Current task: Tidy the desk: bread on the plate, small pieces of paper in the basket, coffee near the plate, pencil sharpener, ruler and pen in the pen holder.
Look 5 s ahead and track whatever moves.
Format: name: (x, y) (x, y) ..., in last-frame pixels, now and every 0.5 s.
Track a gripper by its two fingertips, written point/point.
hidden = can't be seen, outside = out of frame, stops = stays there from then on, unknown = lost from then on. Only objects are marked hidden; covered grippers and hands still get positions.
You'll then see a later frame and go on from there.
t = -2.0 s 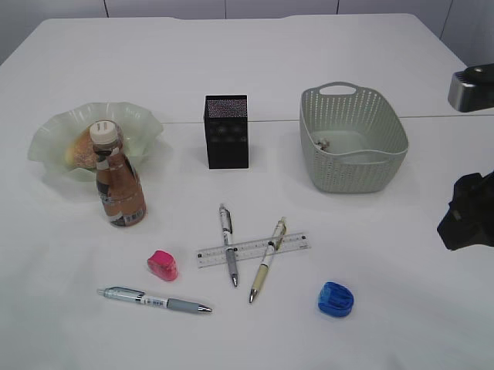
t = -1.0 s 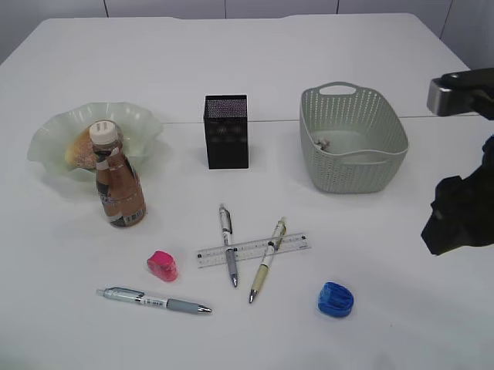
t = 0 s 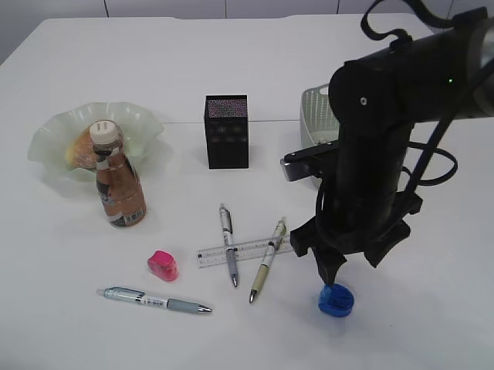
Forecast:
blue pencil sharpener: (336, 299) (336, 299) (336, 299) (336, 299) (336, 299) (333, 299) (334, 300) (336, 300) (337, 300) (338, 300) (316, 259)
robot's right gripper: (331, 278)/(369, 262) (319, 292)/(356, 278) (316, 303)/(352, 289) (315, 307)/(352, 293) (319, 310)/(352, 295) (325, 309)/(349, 297) (328, 303)/(344, 294) (323, 310)/(349, 295) (321, 313)/(348, 298) (323, 314)/(347, 300) (317, 304)/(341, 291)

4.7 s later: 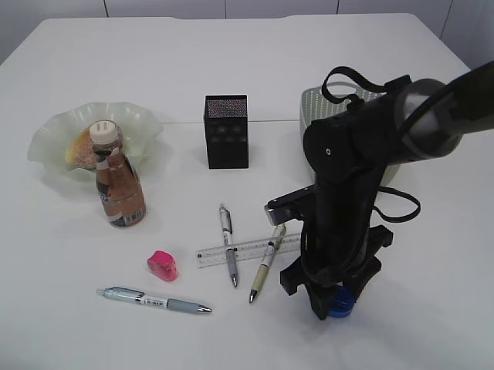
blue pencil sharpener: (338, 300) (298, 227) (261, 158) (249, 117) (246, 104) (237, 95) hidden hidden hidden hidden hidden
robot's right gripper: (323, 314)/(347, 300) (299, 272)/(323, 260) (243, 164)/(267, 156) (243, 119)/(265, 113) (234, 108)/(255, 107) (221, 93)/(241, 95) (217, 90)/(238, 92) (213, 92)/(238, 94) (216, 100)/(243, 101) (198, 162)/(232, 152) (140, 244)/(178, 221)

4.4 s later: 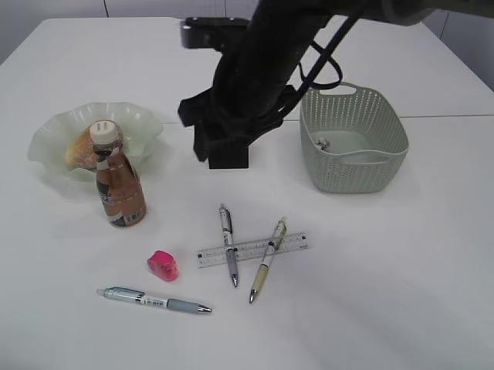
pink pencil sharpener: (162, 265) (162, 265) (163, 265) (165, 266) (166, 266) (166, 267) (166, 268) (176, 230) (197, 178) (218, 126) (235, 84)
robot's right gripper: (205, 151)/(238, 143) (142, 237)/(180, 214) (142, 262)/(176, 239) (148, 271)/(178, 246) (150, 282)/(179, 257) (157, 274)/(171, 263) (159, 274)/(170, 264) (170, 236)/(182, 228) (241, 134)/(253, 132) (250, 75)/(260, 79) (235, 79)/(243, 84)

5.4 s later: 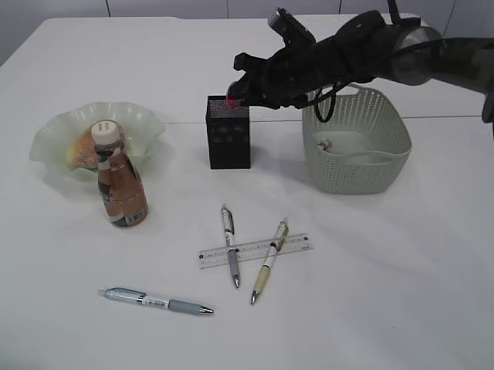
robot's right gripper: (235, 94)/(243, 98) (227, 92)/(244, 103) (226, 70)/(245, 80) (253, 59)/(276, 65) (284, 107)/(311, 104) (253, 201)/(271, 182) (244, 217)/(252, 194) (222, 232)/(221, 207) (207, 245)/(204, 220) (212, 265)/(207, 239) (217, 271)/(212, 245)

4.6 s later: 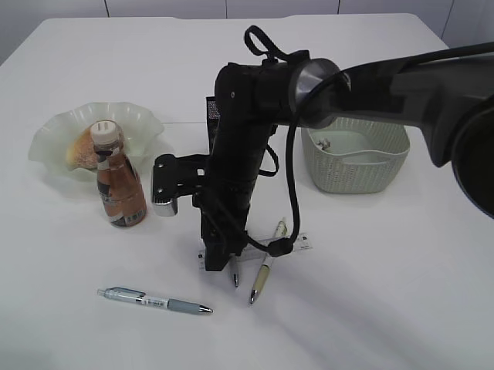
clear plastic ruler: (253, 250) (253, 250) (253, 250) (253, 250) (238, 226) (221, 201) (243, 132) (268, 67) (252, 59) (236, 50) (235, 52)
robot's right gripper: (214, 265)/(209, 239) (217, 272)/(212, 246) (216, 270)/(211, 244) (214, 274)/(209, 249) (217, 267)/(214, 251) (182, 218)/(181, 202) (218, 120)/(220, 107) (232, 33)/(239, 23) (216, 32)/(225, 25) (220, 14)/(231, 9) (220, 20)/(231, 15)

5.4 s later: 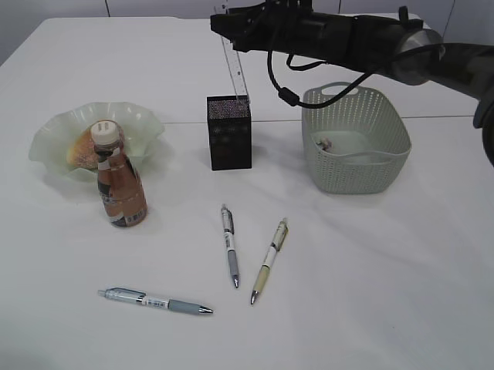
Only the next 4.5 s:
clear plastic ruler: (233, 56) (220, 64) (225, 113) (228, 128) stops
robot's right gripper: (216, 24)/(227, 18) (204, 33)/(214, 27) (207, 43)/(223, 36) (214, 44)/(231, 42) (217, 41)/(236, 45) (240, 58)/(263, 64) (258, 81)/(283, 86) (247, 112)/(277, 110) (262, 209)/(294, 206) (261, 217)/(293, 224)

